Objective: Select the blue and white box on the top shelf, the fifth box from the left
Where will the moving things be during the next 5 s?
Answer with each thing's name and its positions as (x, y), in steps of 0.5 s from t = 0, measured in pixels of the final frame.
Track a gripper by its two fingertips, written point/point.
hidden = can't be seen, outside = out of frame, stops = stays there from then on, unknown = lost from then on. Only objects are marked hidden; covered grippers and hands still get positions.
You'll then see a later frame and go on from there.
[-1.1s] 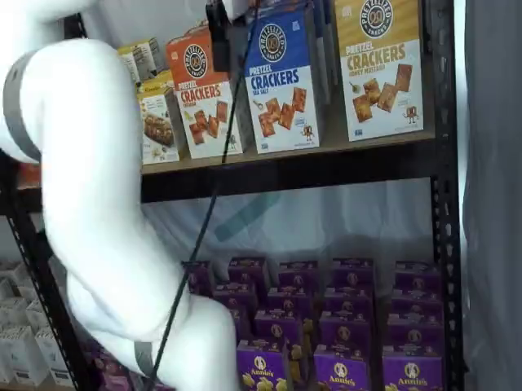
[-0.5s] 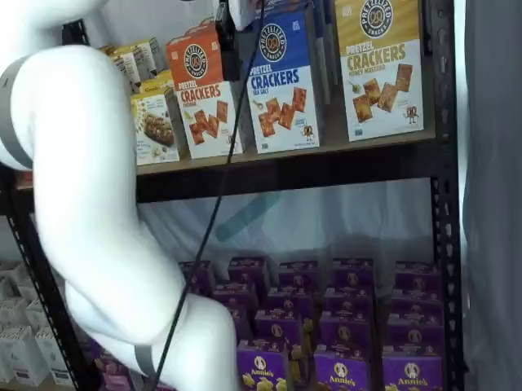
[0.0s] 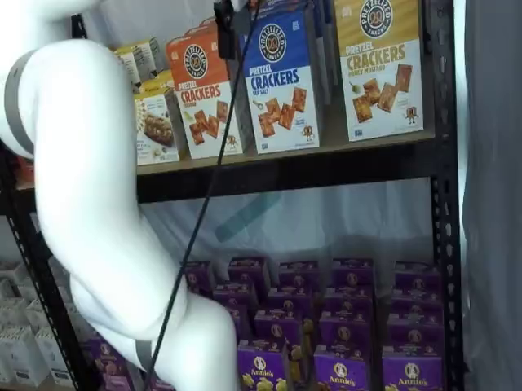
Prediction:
robot gripper: (227, 59)/(239, 46) (236, 49)/(247, 36) (245, 39)/(255, 26) (252, 39)/(261, 26) (257, 43)/(266, 29) (256, 45)/(265, 33) (258, 50)/(266, 39) (259, 56)/(267, 46) stops

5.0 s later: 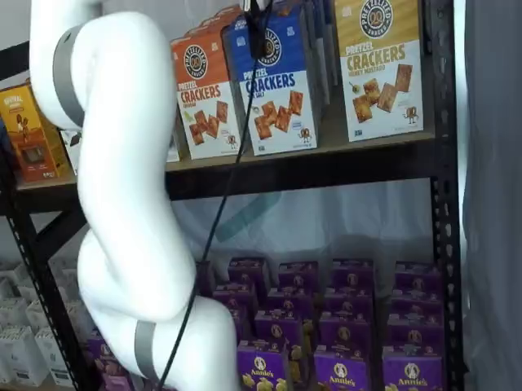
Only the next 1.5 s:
blue and white pretzel crackers box: (276, 84) (265, 91) (257, 108) (256, 121)
robot gripper: (259, 58)/(266, 48) (247, 63)/(254, 53) (237, 79)/(245, 68) (236, 92)/(245, 80)

